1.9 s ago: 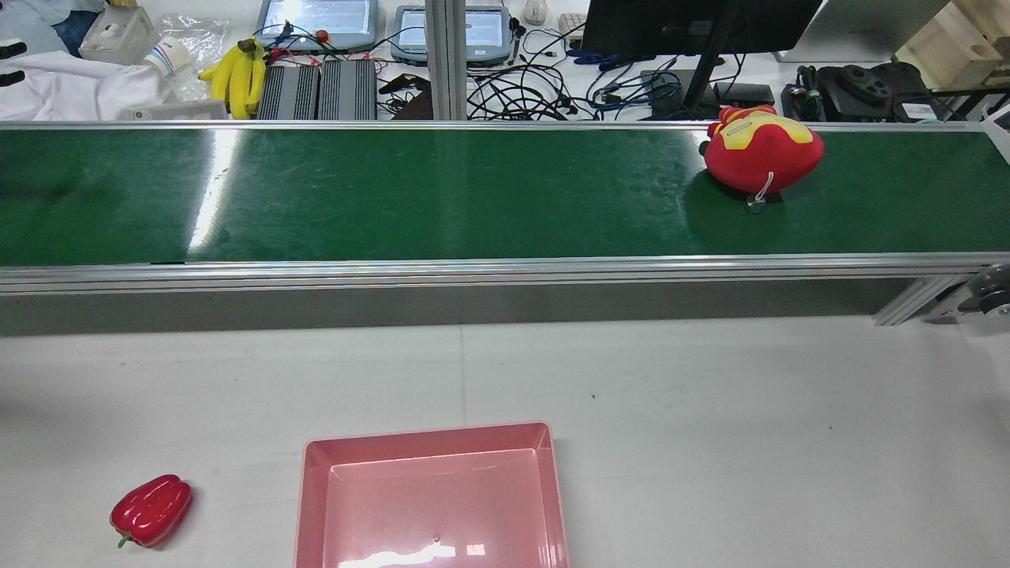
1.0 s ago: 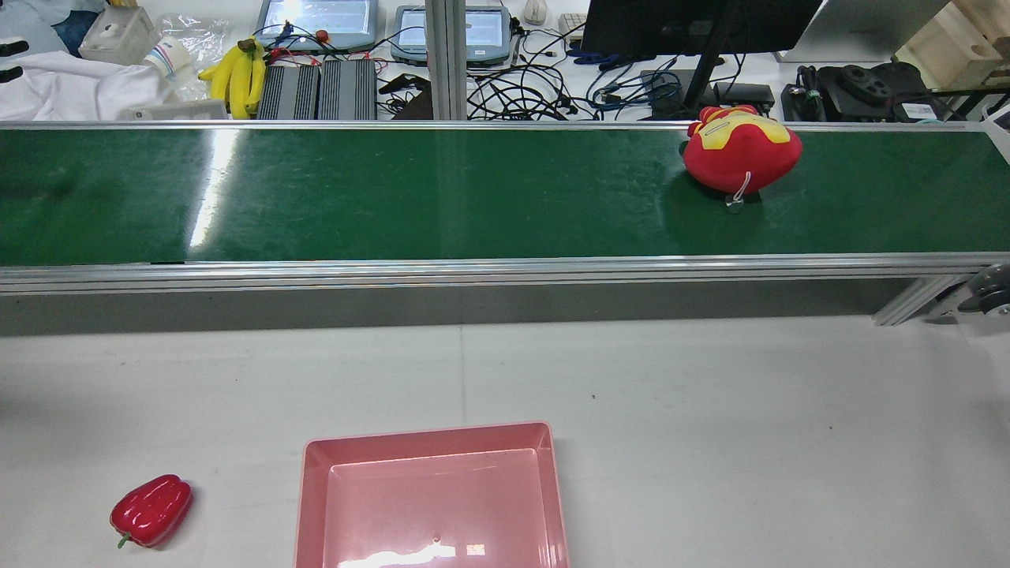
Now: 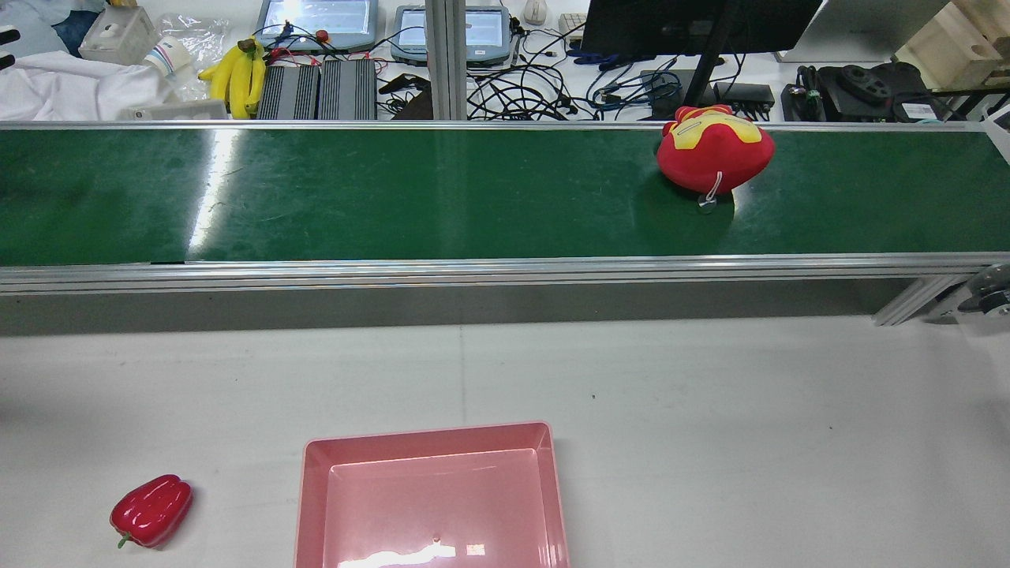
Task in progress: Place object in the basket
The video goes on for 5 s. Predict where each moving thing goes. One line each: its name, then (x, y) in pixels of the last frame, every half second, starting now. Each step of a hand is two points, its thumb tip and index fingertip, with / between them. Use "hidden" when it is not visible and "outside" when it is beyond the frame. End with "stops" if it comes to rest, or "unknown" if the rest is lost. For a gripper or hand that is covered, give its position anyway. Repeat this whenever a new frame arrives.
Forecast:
red and yellow plush toy: (715, 150) (688, 150) (661, 150) (649, 150) (636, 150) (618, 150) (594, 150) (580, 150) (566, 150) (547, 150) (525, 150)

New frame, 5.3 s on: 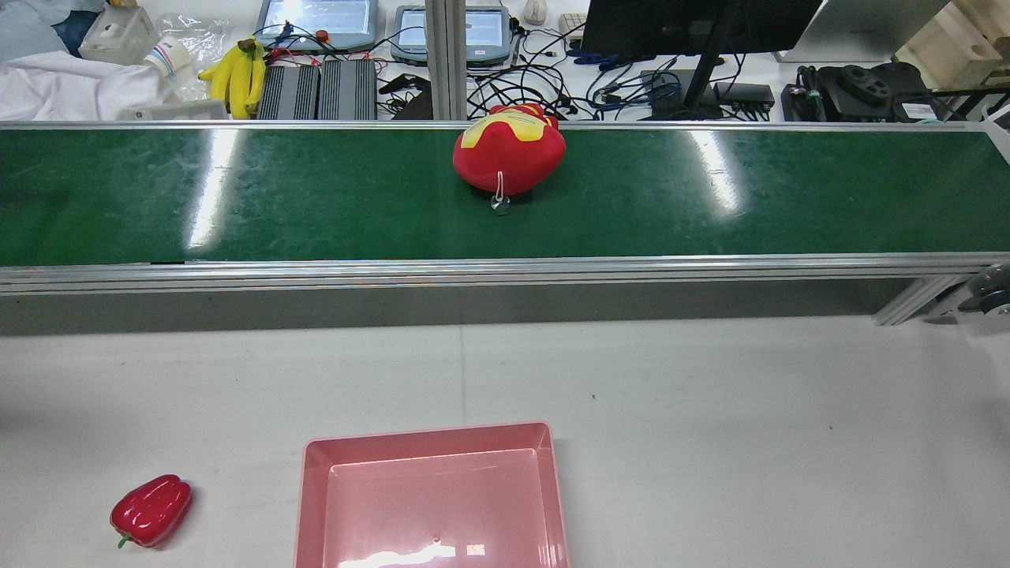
red and yellow plush toy: (510, 150) (491, 150) (471, 150) (451, 150) (439, 150) (416, 150) (396, 150) (381, 150) (354, 150) (336, 150) (322, 150)
robot's left hand: outside outside outside outside outside outside outside outside outside (3, 31) (88, 72)

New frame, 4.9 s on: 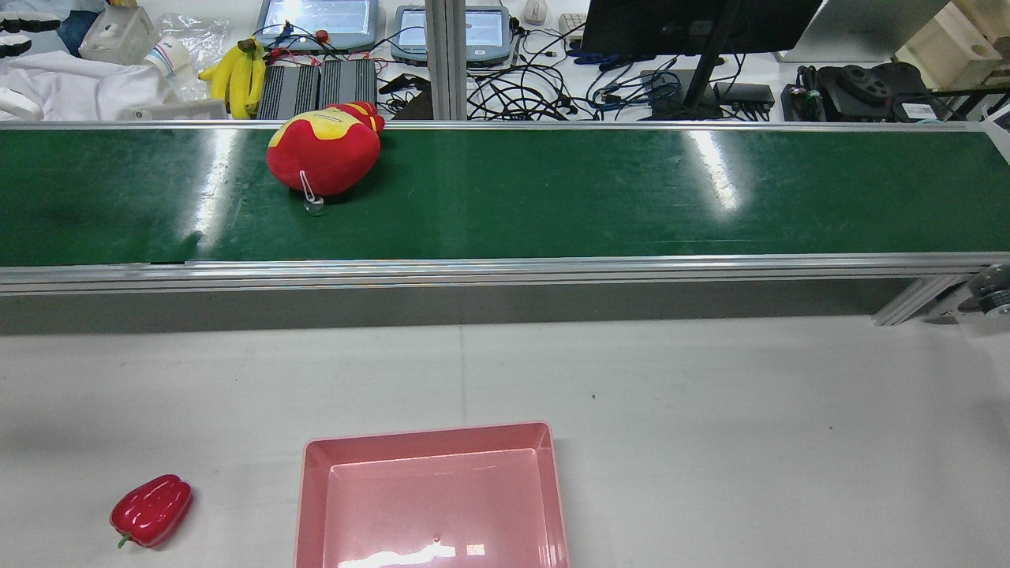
red and yellow plush toy: (325, 150) (303, 150) (281, 150) (260, 150) (246, 150) (233, 150) (207, 155) (178, 132) (173, 136) (185, 162) (301, 355)
five-fingered robot hand: (39, 114)/(57, 24) (98, 138)/(110, 39) (157, 163)/(163, 53) (213, 186)/(215, 68) (223, 189)/(226, 73) (233, 192)/(236, 78) (221, 174)/(228, 114) (190, 132)/(188, 82) (178, 130)/(184, 78) (185, 156)/(203, 105) (302, 358)/(342, 313)

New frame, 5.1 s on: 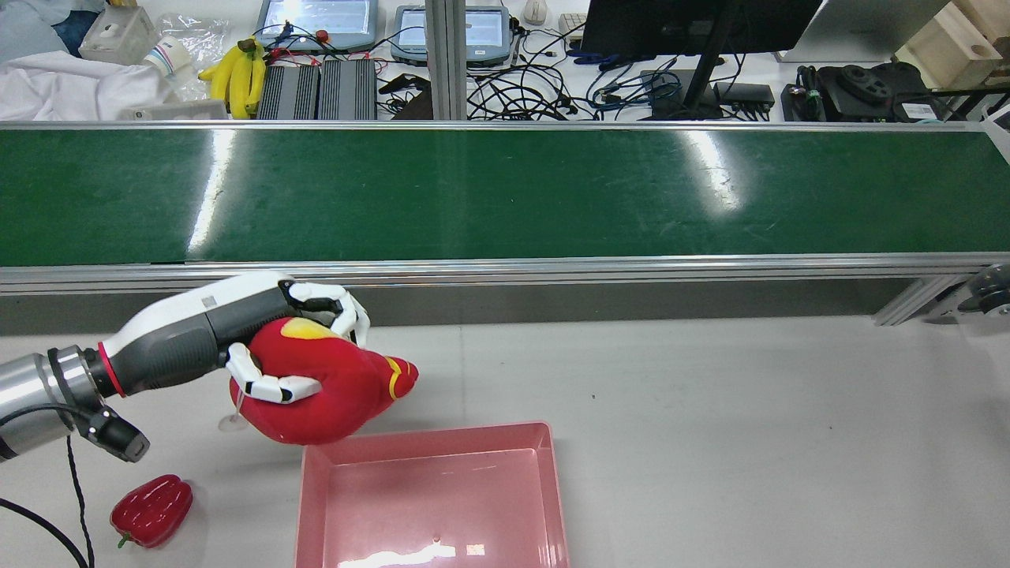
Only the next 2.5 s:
red and yellow plush toy: (317, 382) (374, 507) (390, 519) (416, 522) (419, 534) (420, 536)
five-fingered robot hand: (319, 387)/(361, 342) (378, 524)/(430, 456) (370, 555)/(451, 423) (333, 566)/(440, 407) (269, 493)/(368, 339) (185, 358)/(288, 249)

